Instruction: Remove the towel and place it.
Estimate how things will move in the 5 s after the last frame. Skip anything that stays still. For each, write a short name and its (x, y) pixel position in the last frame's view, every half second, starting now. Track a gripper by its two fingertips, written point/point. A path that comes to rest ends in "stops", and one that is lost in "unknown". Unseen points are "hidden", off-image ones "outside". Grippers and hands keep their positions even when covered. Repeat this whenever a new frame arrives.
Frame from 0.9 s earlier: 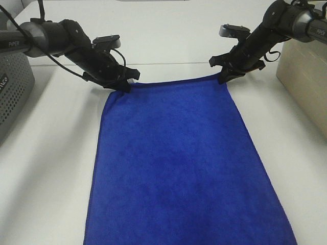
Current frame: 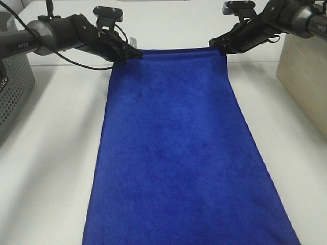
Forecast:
left gripper: (140, 58)/(143, 54) (145, 59)/(148, 54) (148, 67)/(150, 62) (151, 70)/(154, 66) (148, 68)/(151, 63) (141, 62)/(144, 58) (118, 50)/(128, 46) (75, 29)/(101, 28) (32, 13)/(69, 15) (3, 11)/(39, 14) outside
right gripper: (212, 48)/(209, 43) (212, 49)/(210, 45) (212, 54)/(210, 49) (213, 54)/(211, 49) (218, 56)/(213, 50) (224, 56)/(215, 47) (225, 50)/(217, 42) outside outside outside outside

